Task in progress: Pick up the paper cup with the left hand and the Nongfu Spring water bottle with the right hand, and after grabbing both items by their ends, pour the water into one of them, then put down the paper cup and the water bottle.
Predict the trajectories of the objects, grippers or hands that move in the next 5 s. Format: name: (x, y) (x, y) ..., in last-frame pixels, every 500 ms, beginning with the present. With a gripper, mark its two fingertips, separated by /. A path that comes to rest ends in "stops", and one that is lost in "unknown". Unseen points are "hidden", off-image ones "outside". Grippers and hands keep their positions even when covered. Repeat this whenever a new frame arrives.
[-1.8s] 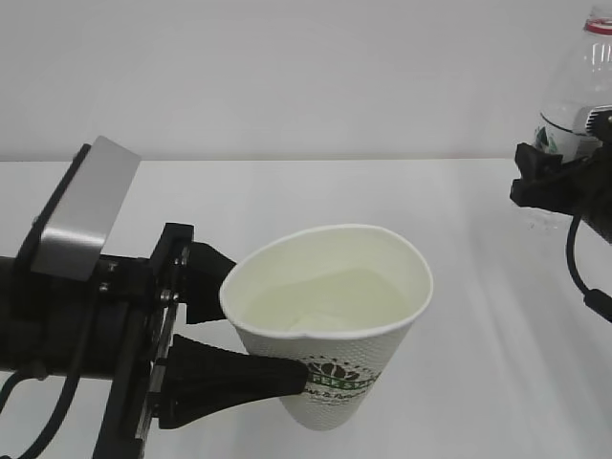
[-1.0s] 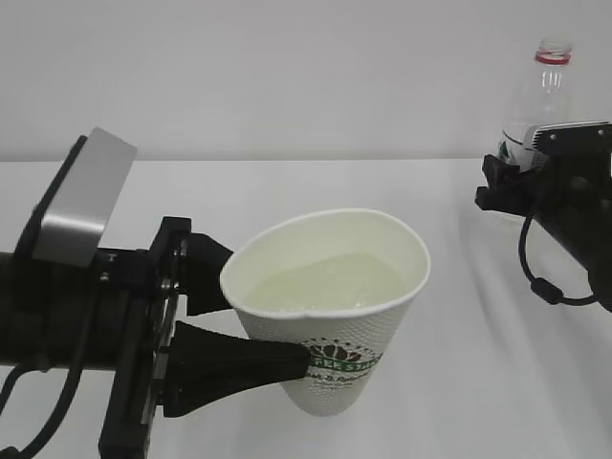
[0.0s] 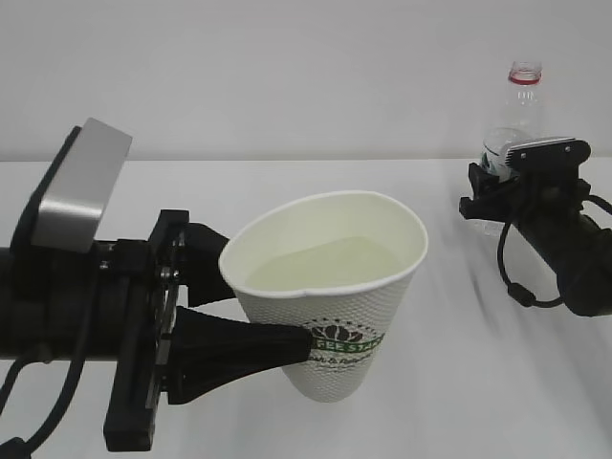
white paper cup with green logo: (324, 288) (324, 288) (324, 288) (324, 288) (324, 288) (323, 284) (318, 266) (314, 248) (306, 228) (286, 196) (204, 155)
robot's left gripper: (300, 285)/(306, 337) (300, 285)/(306, 337) (301, 285)/(306, 337) (301, 285)/(306, 337) (301, 285)/(306, 337) (301, 285)/(306, 337) (301, 285)/(306, 337) (298, 268)/(306, 314) (284, 236)/(299, 275) (262, 202)/(282, 233) (187, 161)/(210, 182)
robot's right gripper: (476, 171)/(513, 165) (471, 170)/(519, 162) (475, 167)/(528, 159) (494, 109)/(552, 100) (524, 104)/(587, 95) (563, 126)/outside (576, 174)/outside stops

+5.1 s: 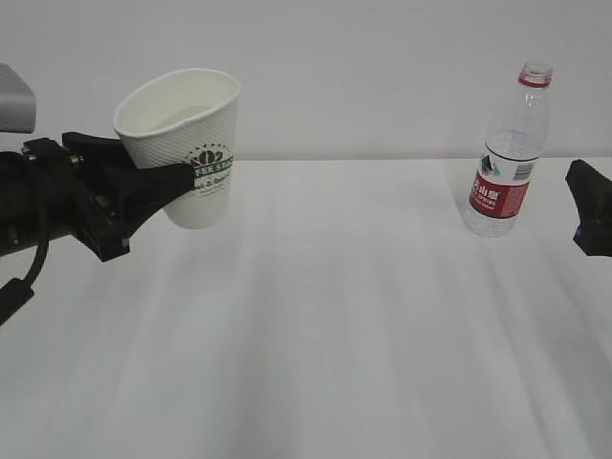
white paper cup with green logo: (184, 144) (131, 117) (82, 105) (44, 106) (32, 115) (20, 153) (35, 164) (50, 175) (56, 178) (62, 177) (68, 178)
robot's left gripper: (168, 154)/(191, 173) (115, 127)/(141, 138) (63, 114)/(92, 122) (23, 118)/(52, 122) (10, 125)/(40, 127) (2, 169)/(32, 167) (19, 177)/(48, 176) (35, 185)/(63, 184) (39, 188)/(66, 186) (46, 189)/(82, 189) (49, 217)/(91, 218)
robot's right gripper: (579, 173)/outside (578, 174)/outside (578, 174)/outside (578, 174)/outside (578, 174)/outside (578, 174)/outside (578, 174)/outside (574, 180)/outside (571, 187)/outside stops

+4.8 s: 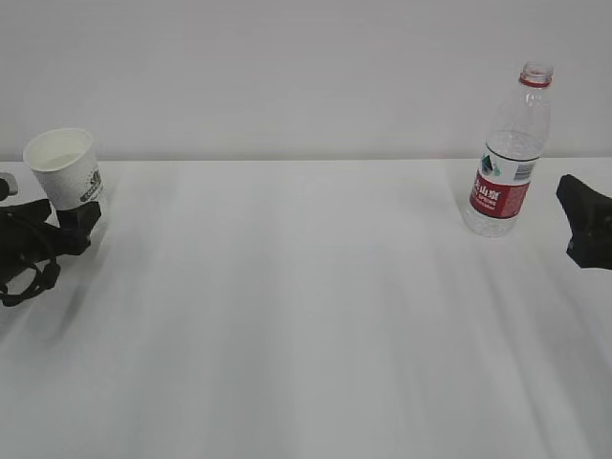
robot's left gripper: (51, 203)/(93, 205) (33, 208)/(77, 210) (0, 202)/(50, 204) outside/(7, 150) outside outside outside stops
robot's right gripper: (568, 188)/outside (563, 190)/outside (562, 190)/outside (587, 170)/outside outside outside outside outside stops

